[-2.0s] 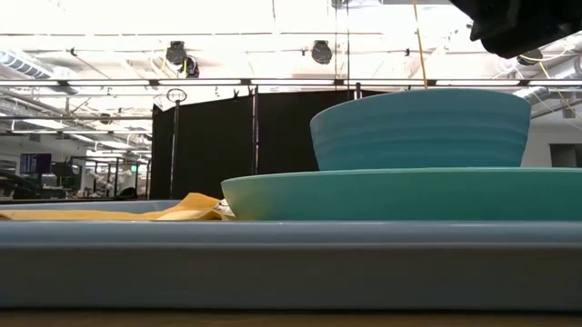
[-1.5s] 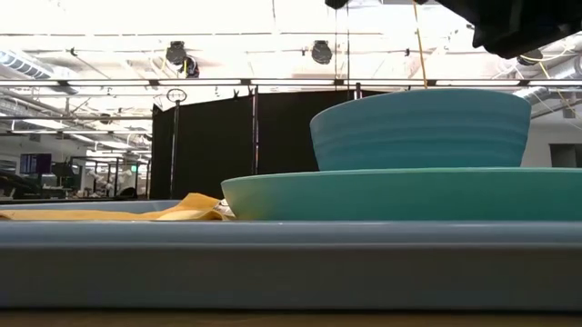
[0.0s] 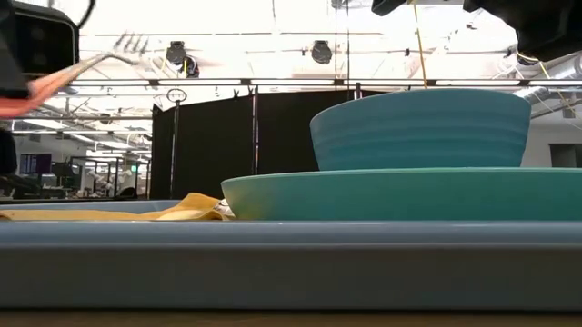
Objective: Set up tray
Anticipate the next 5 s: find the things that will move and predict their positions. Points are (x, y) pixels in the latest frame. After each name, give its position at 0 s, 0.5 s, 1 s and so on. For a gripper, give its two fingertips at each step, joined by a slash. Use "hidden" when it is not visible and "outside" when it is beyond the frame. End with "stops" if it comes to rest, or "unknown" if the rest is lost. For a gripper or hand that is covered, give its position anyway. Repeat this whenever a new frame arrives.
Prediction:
fork with orange handle: (56, 82) (93, 116) (124, 127) (121, 153) (110, 168) (116, 164) (120, 163) (133, 165) (155, 174) (151, 188) (148, 188)
robot's left gripper: (24, 91)/(23, 89) (49, 114)/(49, 112) (86, 133)/(87, 131) (72, 166)/(74, 165) (69, 164)/(71, 162) (77, 163)/(78, 162) (79, 165)/(85, 158) (78, 162)/(80, 159) (141, 151)/(144, 147) (125, 177)/(129, 172) (109, 177)/(119, 165)

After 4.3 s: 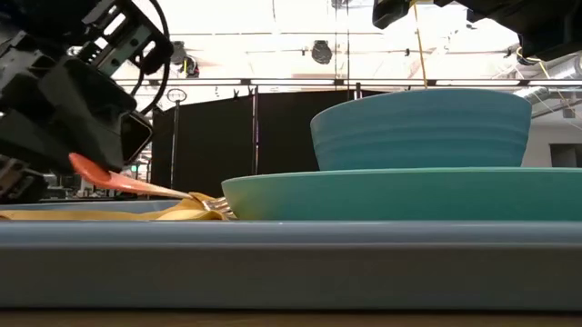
fork with orange handle: (151, 189) (151, 187) (144, 190) (145, 216) (145, 221) stops
robot's left gripper: (113, 178)/(121, 168) (113, 175)/(120, 166) (98, 178)/(109, 165) (85, 196)/(108, 168) (136, 61)/outside (142, 26)/outside outside outside (77, 4)/outside (76, 5)/outside (74, 7)/outside
robot's right gripper: outside outside outside outside outside (293, 48)/(292, 53) (297, 93)/(296, 97) (274, 138)/(274, 141) (256, 159)/(256, 162) (241, 167)/(242, 178) (233, 173)/(235, 184)

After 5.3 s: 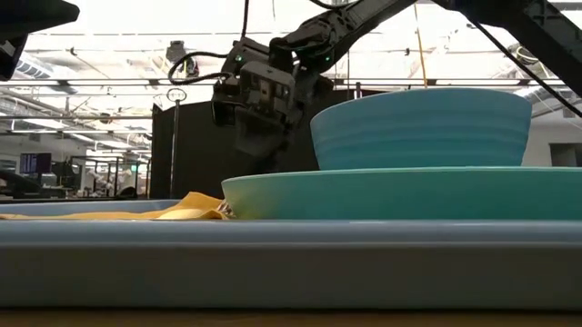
fork with orange handle: (145, 221) (145, 221) (145, 221) (145, 221) (145, 221) (145, 221) (143, 221) (135, 218) (122, 213) (113, 211) (118, 217)
robot's right gripper: (232, 191)/(234, 201) (232, 192)/(233, 199) (230, 194)/(230, 194) (230, 186)/(231, 192) (232, 190)/(235, 201) (238, 203)/(242, 213) (231, 200)/(234, 209) (226, 201)/(226, 202) (217, 196)/(217, 196) (210, 191)/(210, 191) (205, 186)/(206, 190)

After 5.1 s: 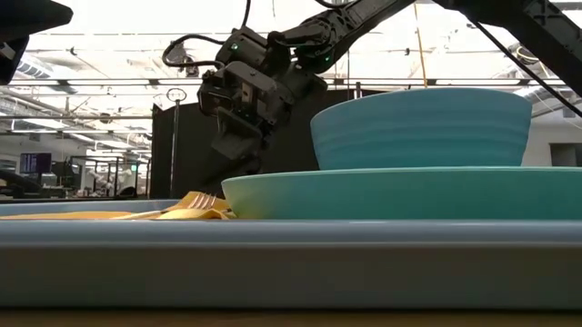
spoon with orange handle: (178, 221) (178, 221) (178, 221) (178, 221) (178, 221) (178, 220) (178, 219) (174, 216) (167, 212) (157, 207) (147, 204)
robot's left gripper: (66, 9)/outside (62, 8)/outside (62, 12)/outside (61, 16)/outside (61, 17)/outside (61, 17)/outside (61, 19)/outside (61, 19)/outside (62, 23)/outside (66, 27)/outside (66, 32)/outside
robot's right gripper: (204, 186)/(205, 191) (231, 183)/(233, 189) (256, 195)/(261, 204) (266, 183)/(270, 192) (273, 201)/(278, 210) (264, 197)/(268, 206) (265, 201)/(265, 201) (258, 197)/(258, 197) (253, 193)/(253, 193) (251, 190)/(251, 190) (240, 185)/(240, 185)

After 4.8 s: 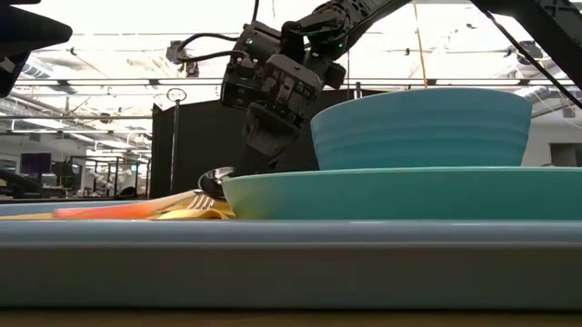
spoon with orange handle: (151, 204) (150, 205) (151, 209) (158, 219) stops
robot's left gripper: (66, 28)/outside (66, 32)/outside (65, 32)/outside (61, 30)/outside (61, 32)/outside (82, 38)/outside (156, 32)/(153, 13) outside outside outside outside
robot's right gripper: (242, 186)/(242, 186) (246, 188)/(246, 188) (241, 185)/(241, 186) (236, 181)/(236, 187) (216, 149)/(215, 156) (244, 10)/(244, 10) outside outside outside outside outside

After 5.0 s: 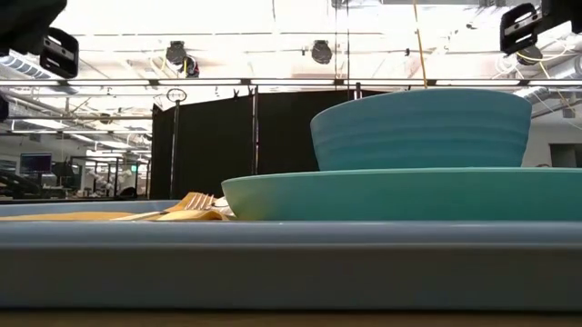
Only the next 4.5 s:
robot's left gripper: outside (57, 29)/(56, 28) (71, 35)/(70, 35) (75, 37)/(66, 32) stops
robot's right gripper: outside (521, 33)/(521, 33) (512, 40)/(512, 40) stops

